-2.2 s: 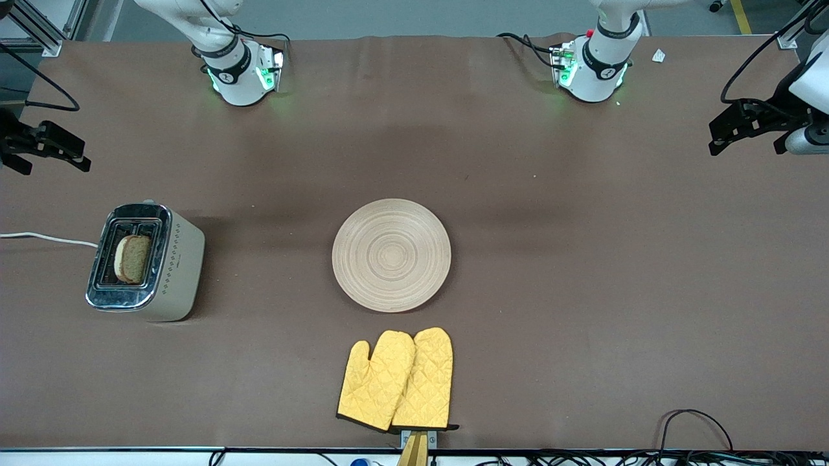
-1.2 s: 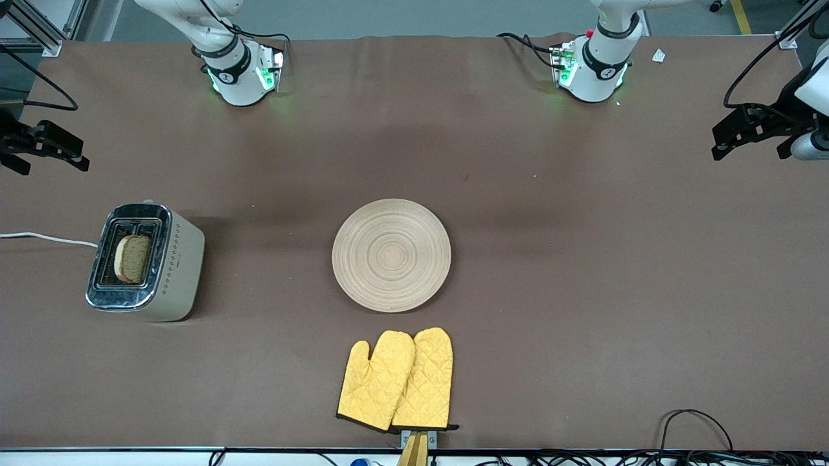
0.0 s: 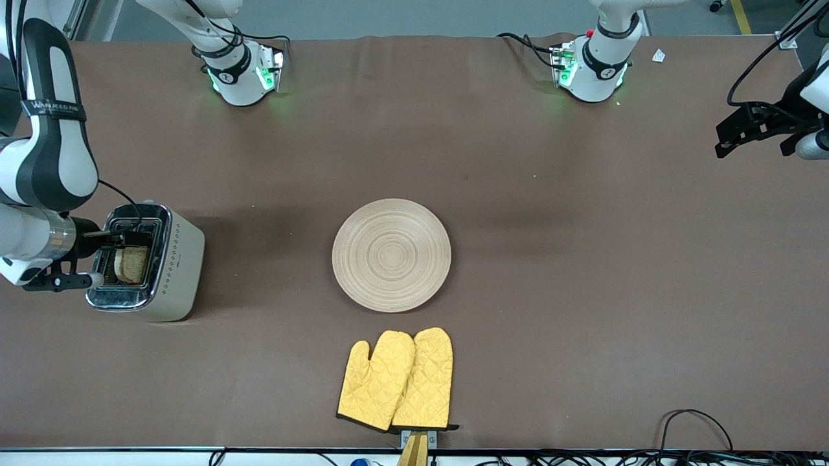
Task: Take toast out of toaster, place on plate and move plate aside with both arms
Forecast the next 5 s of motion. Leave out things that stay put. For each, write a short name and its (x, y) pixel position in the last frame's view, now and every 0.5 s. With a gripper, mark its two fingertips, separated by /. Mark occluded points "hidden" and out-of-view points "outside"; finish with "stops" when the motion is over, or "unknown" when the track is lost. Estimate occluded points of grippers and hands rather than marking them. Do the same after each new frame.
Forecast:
slice of toast: (137, 259) (136, 259) (135, 260) (133, 260) (287, 251) (390, 244) (385, 248) (369, 253) (353, 258) stops
robot's left gripper: (720, 153)/(780, 152) (720, 154)/(779, 152) (718, 151)/(777, 150) (706, 152)/(764, 151) (691, 158)/(748, 159) (691, 158)/(748, 160) (690, 160)/(747, 161) (686, 159)/(741, 162) (646, 172)/(691, 179) (583, 229)/(614, 238) (532, 264)/(549, 274)
robot's right gripper: (108, 245)/(147, 243) (121, 247)/(144, 246) (126, 251)/(130, 251) (115, 245)/(119, 244) (274, 237)/(277, 237) (386, 227)/(389, 227) (377, 248)/(379, 248) (335, 249)/(339, 248) (307, 253)/(332, 250) (257, 248)/(289, 248) (150, 227)/(189, 226)

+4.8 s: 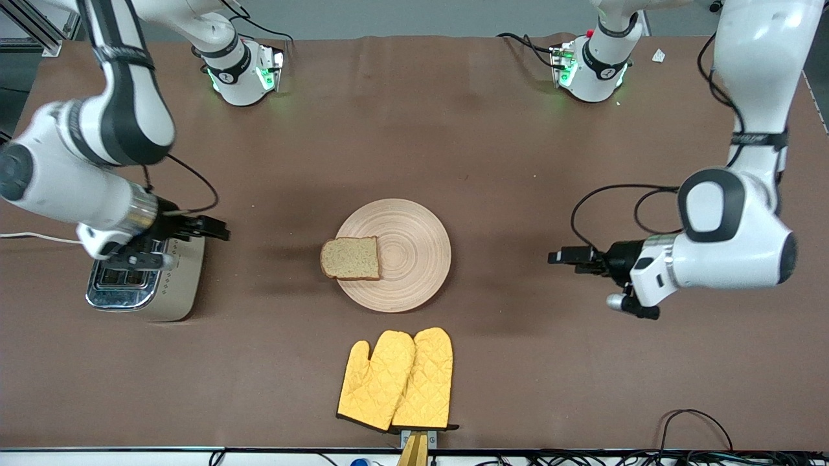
slice of toast: (351, 259) (351, 259) (351, 259) (351, 259) (351, 259) (355, 264) (417, 300) (475, 323) (522, 309) (554, 301) (567, 299)
round wooden plate: (391, 255) (391, 255) (391, 255) (391, 255) (391, 255) (394, 260) (458, 293) (517, 313) (561, 298) (590, 289) (602, 286)
robot's left gripper: (548, 259)/(572, 268) (511, 265)/(523, 276) (455, 261)/(466, 269) (443, 257)/(451, 263) (441, 257)/(445, 260) (443, 262)/(445, 263) (497, 296)/(498, 297) (587, 308)/(587, 309) (645, 289)/(645, 290) (639, 281)/(638, 282) (657, 278)/(657, 278)
robot's right gripper: (188, 237)/(224, 236) (92, 201)/(135, 199) (69, 178)/(116, 175) (43, 165)/(91, 164) (40, 165)/(88, 164) (45, 166)/(94, 164) (31, 169)/(84, 164) (25, 173)/(78, 169) stops

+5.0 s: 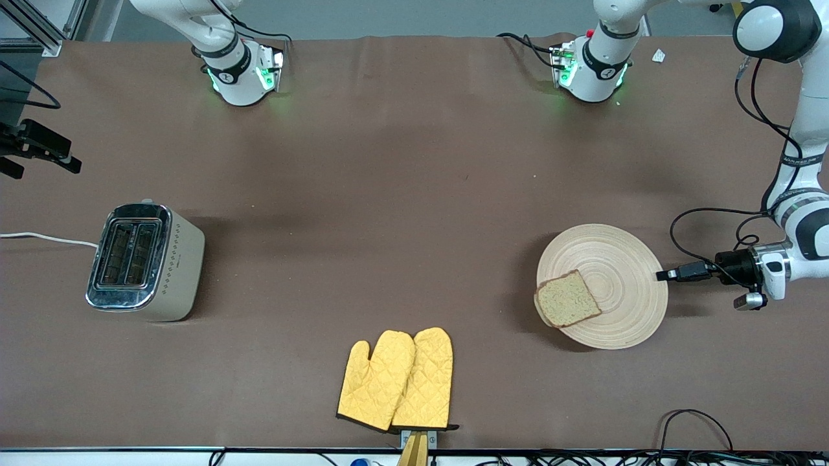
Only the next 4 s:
robot's left gripper: (658, 278)/(658, 278) (657, 275)/(656, 276) (685, 277)/(687, 283) (720, 277)/(730, 285) (711, 265)/(740, 269) (671, 241)/(716, 237) (684, 208)/(736, 206) (693, 156)/(748, 156) (692, 135)/(750, 139)
robot's right gripper: (24, 173)/(77, 169) (14, 172)/(70, 169) (9, 171)/(66, 168) (4, 168)/(61, 166) stops

